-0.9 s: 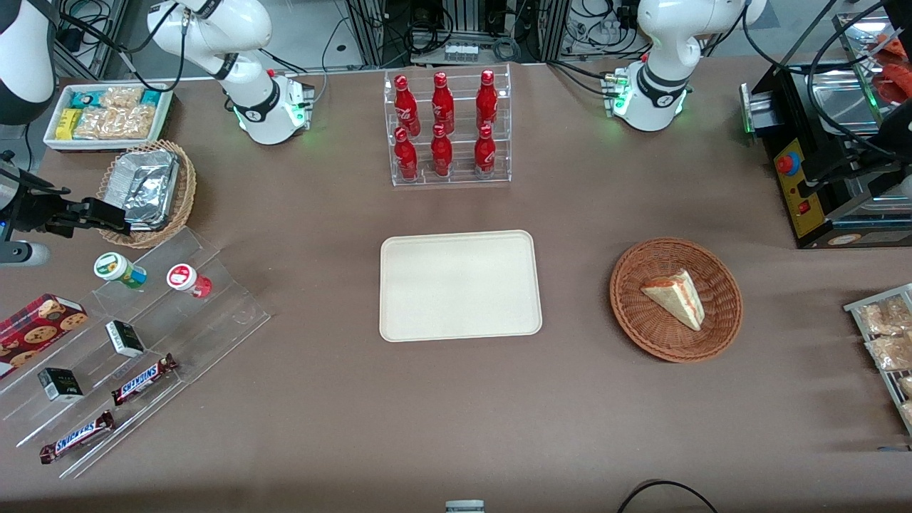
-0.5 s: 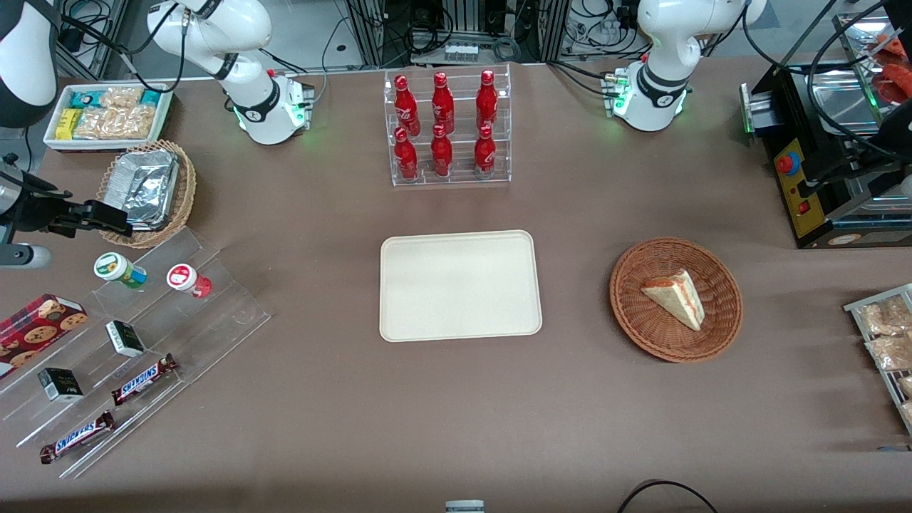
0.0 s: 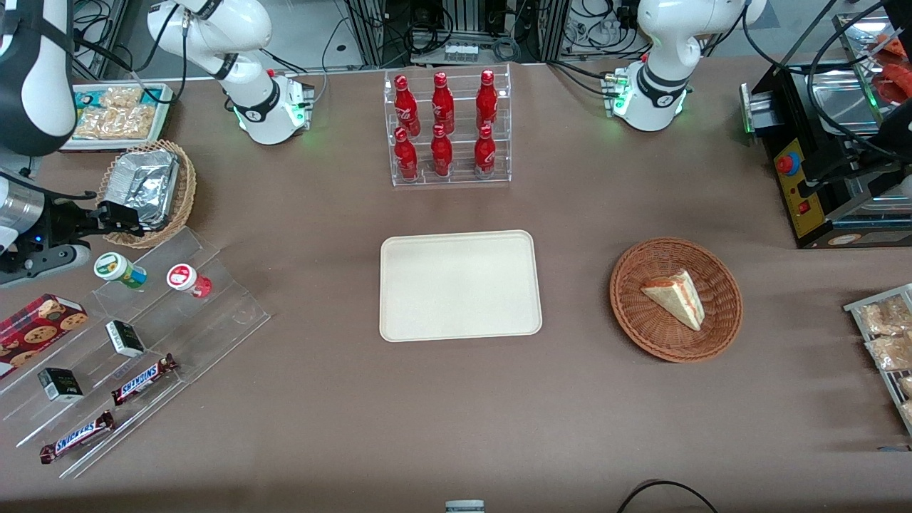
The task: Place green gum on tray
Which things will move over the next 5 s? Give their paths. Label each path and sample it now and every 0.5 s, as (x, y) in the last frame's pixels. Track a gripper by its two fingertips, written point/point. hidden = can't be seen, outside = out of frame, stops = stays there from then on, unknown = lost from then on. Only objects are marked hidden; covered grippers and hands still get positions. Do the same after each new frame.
green gum bottle with white lid: (120, 269) (120, 269) (120, 269) (120, 269) (120, 269) (120, 269) (125, 269) (163, 266) (248, 261) (342, 268) (409, 275)
gripper: (91, 249)/(140, 233) (73, 273)/(116, 242) (62, 283)/(103, 252) (71, 285)/(109, 255) (87, 285)/(123, 256) (98, 282)/(127, 259) (102, 279)/(124, 261) (140, 269)/(165, 253) (230, 258)/(257, 247) (327, 264)/(353, 260) (399, 273)/(424, 274)

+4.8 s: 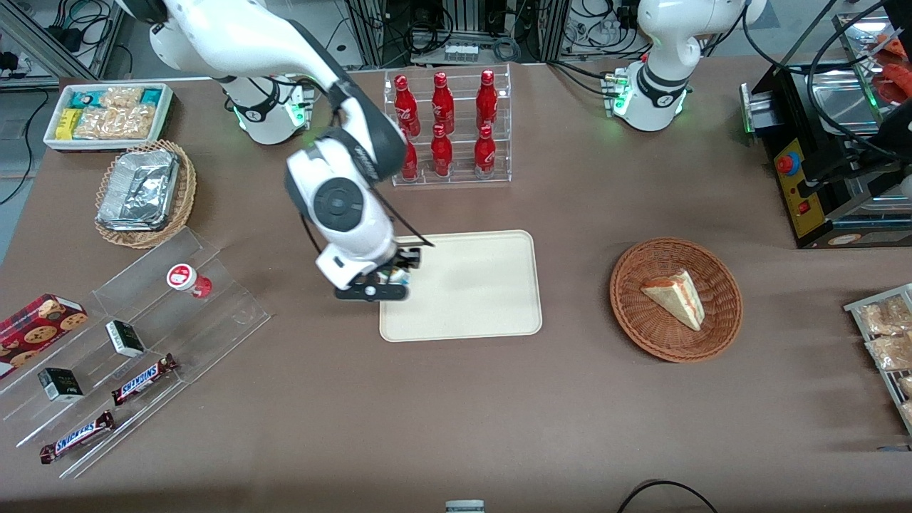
green gum bottle with white lid: (398, 276) (432, 273) hidden hidden hidden hidden hidden hidden (447, 279) stops
gripper: (380, 268)/(406, 268) (427, 271)/(452, 272) (435, 274)/(458, 275) (434, 277)/(457, 279) (436, 276)/(461, 278) (433, 275)/(469, 276) (429, 276)/(466, 278) (425, 269)/(464, 270) (398, 265)/(439, 265) (334, 273)/(378, 273) (230, 283)/(274, 292)

